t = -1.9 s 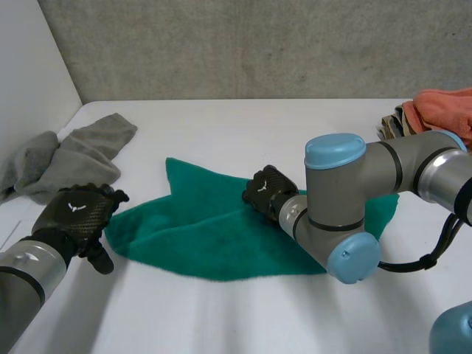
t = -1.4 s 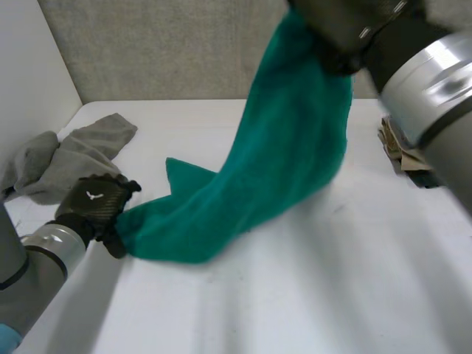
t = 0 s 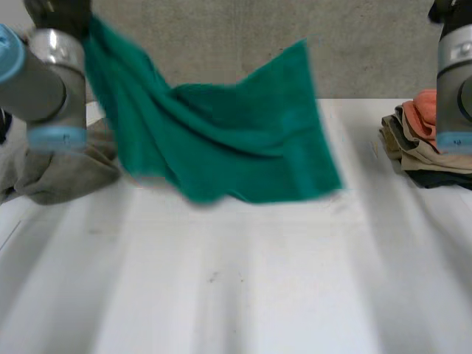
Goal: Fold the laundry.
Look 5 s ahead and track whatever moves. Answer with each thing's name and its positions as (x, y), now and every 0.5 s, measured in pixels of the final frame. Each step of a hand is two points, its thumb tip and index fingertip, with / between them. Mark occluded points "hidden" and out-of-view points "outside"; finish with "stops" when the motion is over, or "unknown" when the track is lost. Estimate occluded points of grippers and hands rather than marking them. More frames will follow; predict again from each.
green towel: (214, 133) (192, 133) (171, 133) (183, 144) (217, 162) (251, 181) (259, 195) (261, 208) (269, 217) (279, 220) (277, 220)
left robot hand: (87, 28)/(90, 15) (91, 29)/(102, 12) (94, 30)/(113, 9) (104, 51)/(123, 29) (118, 84)/(131, 64) (131, 117)/(140, 100) (129, 171)/(139, 151) (122, 230)/(137, 207) (132, 236)/(146, 214) (155, 198)/(164, 177) (145, 211)/(159, 181)
right robot hand: (442, 21)/(431, 13) (355, 98)/(341, 77) (267, 176)/(250, 141) (266, 190)/(248, 153) (322, 162)/(305, 131) (378, 134)/(362, 110) (405, 177)/(383, 152) (424, 238)/(395, 211) (409, 240)/(382, 208) (382, 228)/(360, 177) (412, 270)/(386, 207)

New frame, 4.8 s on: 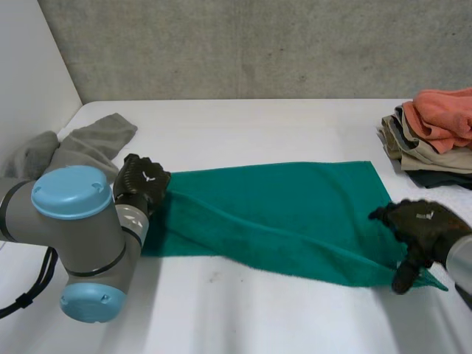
green towel: (279, 220) (274, 220) (269, 220) (263, 185) (258, 156) (254, 190) (256, 195) (273, 254) (275, 222) stops
left robot hand: (156, 206)/(167, 179) (127, 217)/(146, 184) (97, 227)/(125, 188) (118, 194)/(136, 163) (135, 170)/(146, 144) (112, 246)/(133, 198) (94, 251)/(115, 211) (87, 310)/(122, 270) (143, 187)/(154, 164) (160, 192)/(176, 150) (161, 232)/(181, 165)
right robot hand: (399, 289)/(372, 216) (433, 240)/(408, 193) (466, 192)/(445, 170) (429, 176)/(412, 154) (396, 166)/(384, 142) (417, 218)/(400, 188) (433, 236)/(407, 204) (459, 273)/(436, 243) (413, 188)/(401, 164) (410, 190)/(396, 151) (438, 242)/(417, 207)

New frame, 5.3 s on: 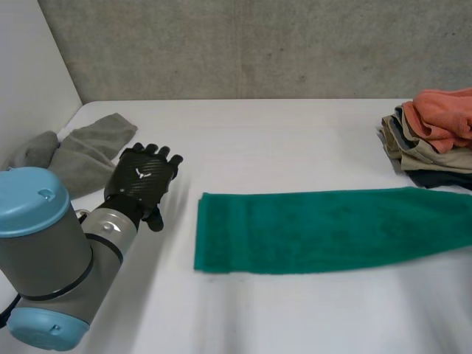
green towel: (339, 229) (280, 230) (280, 236) (279, 242) (279, 246) (268, 248) (263, 249) (260, 250) (260, 249) (258, 241) (252, 223)
left robot hand: (157, 227)/(179, 159) (153, 226)/(175, 154) (180, 243)/(202, 176) (207, 260)/(230, 198) (164, 229)/(183, 160) (222, 226)/(243, 152) (245, 258)/(264, 191) (224, 242)/(248, 169) (230, 226)/(258, 147) (233, 231)/(261, 153) (233, 231)/(259, 152)
right robot hand: outside (225, 232)/(209, 203) (288, 249)/(274, 216) (352, 266)/(340, 229) (284, 255)/(275, 208) (285, 243)/(274, 181) (313, 257)/(295, 195) (296, 272)/(271, 209) (284, 287)/(258, 221) (278, 281)/(254, 222) (274, 252)/(252, 204)

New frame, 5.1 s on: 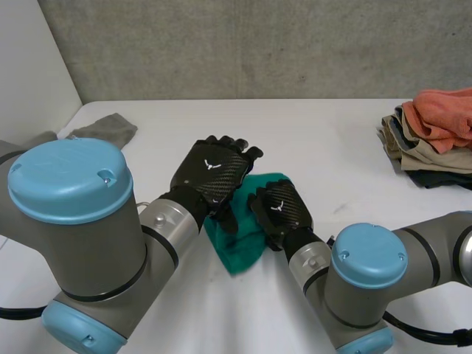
green towel: (251, 219) (249, 209) (325, 173) (401, 137) (447, 114) stops
gray towel: (66, 162) (66, 162) (66, 162) (66, 162) (66, 162) (66, 162) (67, 161) (117, 181) (199, 216) (234, 229) (236, 228)
left robot hand: (232, 231)/(259, 152) (232, 230)/(259, 151) (240, 224)/(270, 142) (248, 218)/(280, 134) (267, 221)/(312, 132) (211, 160)/(240, 67) (112, 157)/(124, 101) (116, 191)/(134, 147) (179, 203)/(206, 136) (198, 202)/(227, 140) (189, 193)/(213, 154)
right robot hand: (273, 246)/(251, 201) (274, 235)/(254, 195) outside outside outside (412, 94)/(395, 1) (373, 194)/(344, 117) (359, 245)/(323, 178) (378, 221)/(346, 151) (361, 209)/(330, 153) (321, 207)/(290, 172)

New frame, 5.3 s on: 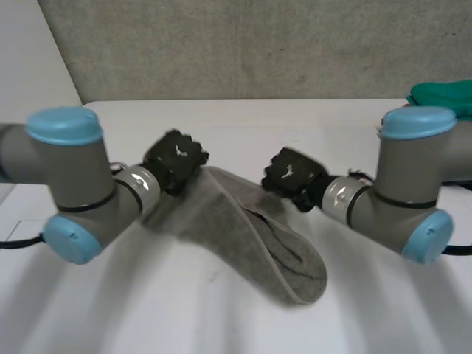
gray towel: (237, 227) (226, 227) (215, 227) (230, 205) (263, 180) (265, 195) (266, 201) (273, 178) (296, 209) (308, 240) (306, 241)
left robot hand: (183, 188)/(204, 162) (168, 196)/(189, 167) (153, 204)/(174, 171) (117, 190)/(137, 153) (103, 159)/(119, 125) (143, 165)/(157, 139) (145, 189)/(159, 163) (118, 160)/(133, 125) (117, 165)/(137, 125) (168, 240)/(194, 190) (234, 330)/(265, 262)
right robot hand: (296, 205)/(265, 184) (286, 206)/(255, 186) (275, 208)/(244, 189) (327, 186)/(295, 163) (402, 158)/(374, 129) (378, 177)/(354, 149) (363, 199)/(335, 171) (399, 153)/(370, 123) (424, 154)/(395, 127) (412, 184)/(385, 157) (397, 192)/(371, 161)

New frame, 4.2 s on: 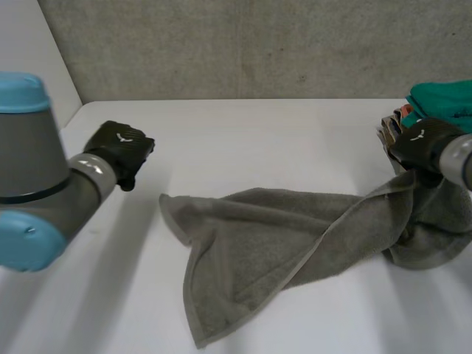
gray towel: (310, 240) (307, 241) (306, 241) (328, 209) (288, 192) (242, 75) (246, 147) (249, 172) (263, 200) (276, 227) (279, 223)
left robot hand: (129, 187)/(151, 148) (195, 276)/(222, 219) (238, 322)/(264, 269) (177, 236)/(196, 190) (146, 146)/(153, 122) (113, 85)/(118, 63) (126, 165)/(134, 136) (122, 212)/(134, 179) (123, 217)/(136, 187) (143, 201)/(155, 170) (151, 198)/(166, 149)
right robot hand: (422, 179)/(393, 155) (406, 187)/(379, 159) (395, 199)/(368, 167) (431, 177)/(401, 143) (387, 134)/(373, 111) (367, 92)/(351, 65) (364, 181)/(338, 153) (389, 208)/(361, 182) (406, 207)/(386, 185) (399, 201)/(383, 175) (402, 212)/(380, 166)

